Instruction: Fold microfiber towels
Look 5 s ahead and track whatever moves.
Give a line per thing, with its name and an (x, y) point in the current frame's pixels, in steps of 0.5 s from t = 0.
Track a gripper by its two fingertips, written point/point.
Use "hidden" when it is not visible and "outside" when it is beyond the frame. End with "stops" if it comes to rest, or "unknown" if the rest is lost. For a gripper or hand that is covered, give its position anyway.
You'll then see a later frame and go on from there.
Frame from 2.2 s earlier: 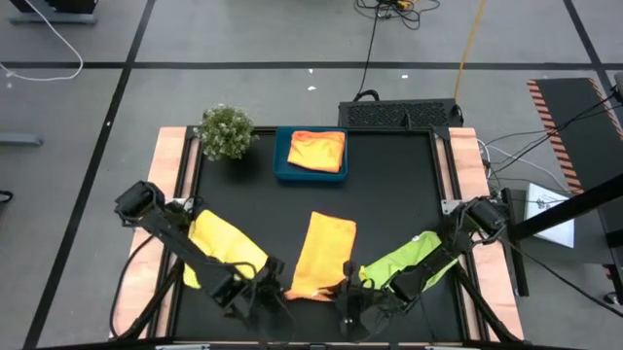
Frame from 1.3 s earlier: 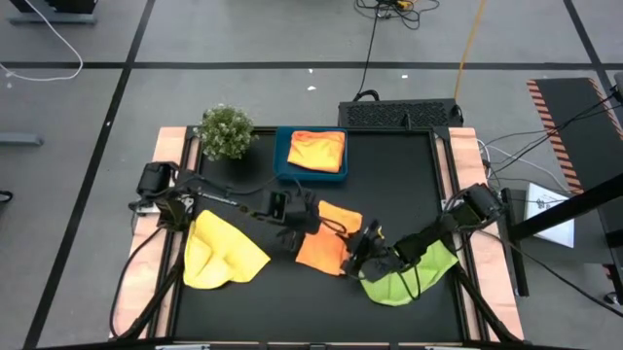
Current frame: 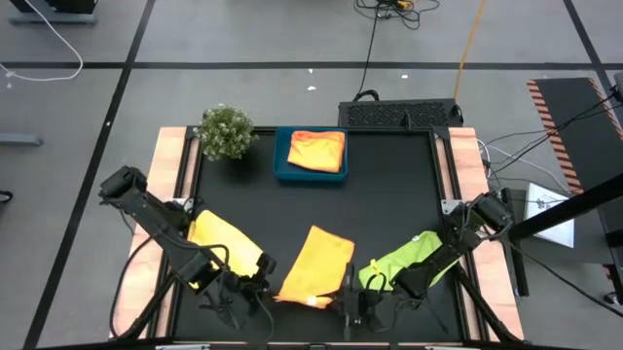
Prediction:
left gripper: (276, 297)/(275, 298) (293, 257)/(291, 259) (305, 228)/(303, 230) (302, 243)/(301, 245) (307, 237)/(305, 240) (312, 225)/(305, 237) (307, 235)/(297, 252) (296, 257)/(287, 274) (295, 254)/(287, 271) (301, 260)/(294, 273) (300, 265)/(297, 270)
right gripper: (323, 297)/(323, 295) (332, 269)/(332, 266) (338, 249)/(339, 246) (332, 265)/(333, 262) (337, 262)/(338, 260) (341, 254)/(342, 251) (339, 252)/(343, 245) (335, 252)/(343, 237) (326, 257)/(330, 244) (326, 251)/(330, 239) (328, 241)/(334, 230)

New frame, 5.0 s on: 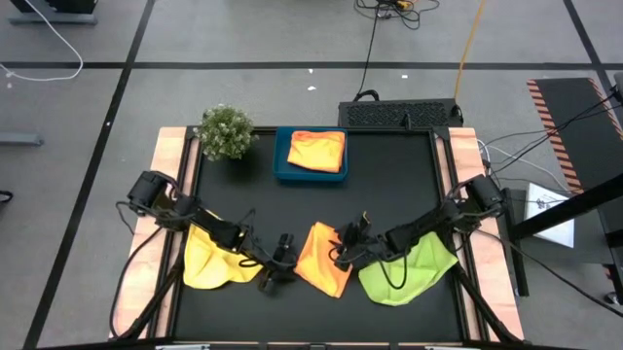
orange microfiber towel: (324, 260) (321, 260) (320, 260) (318, 261) (318, 261) (319, 260) (320, 258) (325, 255) (330, 251) stops
left gripper: (300, 265)/(297, 270) (295, 277)/(293, 281) (292, 273)/(289, 281) (289, 268)/(284, 282) (292, 278)/(288, 289) (299, 276)/(293, 286) (302, 270)/(297, 277) (302, 262)/(299, 267) (303, 255)/(301, 259) stops
right gripper: (328, 241)/(334, 230) (330, 237)/(336, 228) (327, 255)/(330, 244) (323, 272)/(324, 259) (322, 278)/(322, 263) (321, 277)/(322, 263) (321, 277)/(321, 263) (322, 277)/(322, 263) (322, 279)/(322, 264) (319, 286)/(319, 273) (314, 284)/(315, 271)

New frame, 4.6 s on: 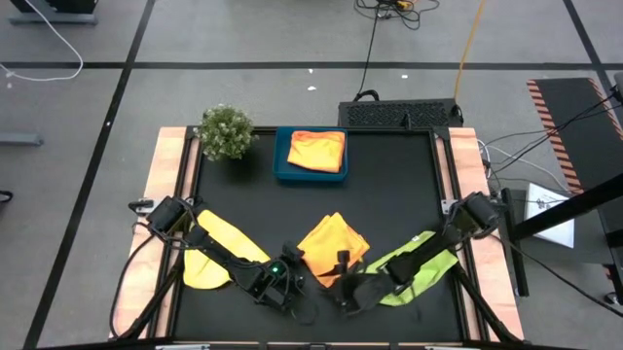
orange microfiber towel: (333, 248) (333, 249) (332, 249) (332, 248) (331, 248) (325, 249) (325, 249) (324, 249) (322, 250) (317, 251) (309, 254)
right gripper: (318, 287)/(318, 275) (313, 283)/(314, 270) (306, 272)/(310, 261) (310, 271)/(314, 262) (316, 273)/(319, 266) (316, 275)/(319, 269) (315, 274)/(318, 269) (313, 274)/(316, 269) (312, 275)/(315, 270) (315, 283)/(318, 275) (321, 273)/(325, 261)

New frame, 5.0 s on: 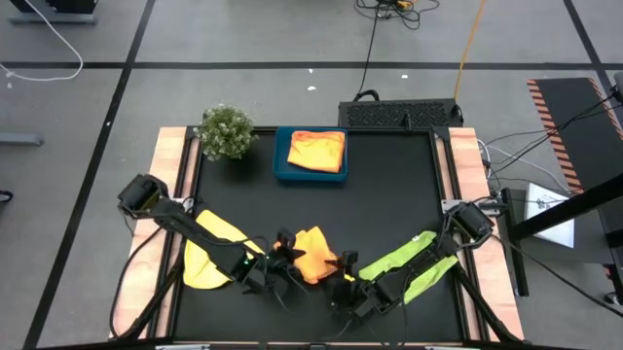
orange microfiber towel: (309, 254) (306, 254) (304, 255) (301, 255) (300, 249) (305, 234) (308, 223) (304, 227) (303, 224) (306, 208) (307, 204)
left gripper: (306, 252)/(304, 255) (304, 251)/(302, 254) (298, 248)/(296, 251) (291, 247)/(289, 250) (287, 249)/(286, 254) (285, 251)/(285, 261) (282, 250)/(284, 265) (280, 240)/(285, 253) (284, 243)/(289, 257) (298, 244)/(305, 252) (307, 238)/(316, 243)
right gripper: (321, 273)/(325, 261) (319, 271)/(323, 259) (320, 268)/(323, 260) (321, 260)/(322, 254) (318, 247)/(319, 242) (314, 233)/(314, 229) (311, 222)/(311, 219) (309, 221)/(309, 217) (312, 214)/(313, 210) (315, 200)/(317, 197) (315, 197)/(317, 194)

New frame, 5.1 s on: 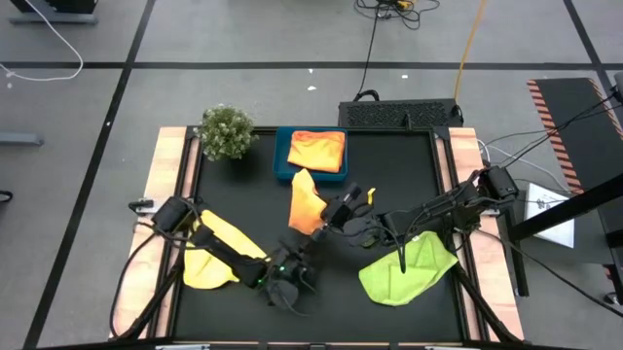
orange microfiber towel: (307, 204) (302, 206) (299, 226) (298, 201) (307, 168) (309, 158) (311, 153) stops
left gripper: (309, 236)/(318, 241) (297, 229)/(308, 229) (271, 245)/(274, 245) (274, 202)/(274, 205) (285, 168)/(284, 172) (288, 151)/(287, 155) (291, 140)/(290, 144) (296, 142)/(296, 145) (301, 144)/(301, 147) (302, 146)/(301, 149) (298, 149)/(298, 152)
right gripper: (315, 197)/(317, 194) (313, 202)/(315, 199) (316, 216)/(317, 213) (315, 204)/(316, 201) (324, 175)/(325, 172) (328, 162)/(329, 159) (330, 154)/(332, 151) (335, 154)/(335, 151) (334, 156)/(334, 152) stops

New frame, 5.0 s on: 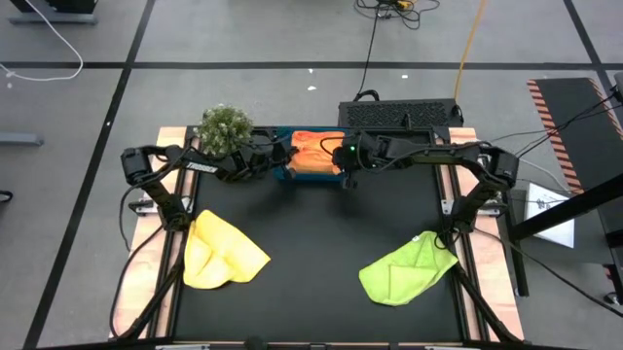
left gripper: (298, 149)/(298, 152) (297, 149)/(297, 153) (295, 150)/(295, 153) (296, 151)/(296, 154) (296, 148)/(297, 154) (289, 143)/(289, 151) (273, 147)/(274, 155) (272, 162)/(272, 170) (270, 177)/(271, 184) (271, 196)/(271, 204) (263, 224)/(261, 232)
right gripper: (330, 157)/(330, 153) (327, 155)/(327, 151) (325, 153)/(325, 149) (324, 150)/(325, 146) (325, 149)/(325, 141) (322, 152)/(324, 141) (331, 147)/(332, 144) (334, 167)/(335, 164) (337, 186)/(338, 183) (339, 211)/(340, 208) (341, 240)/(342, 237)

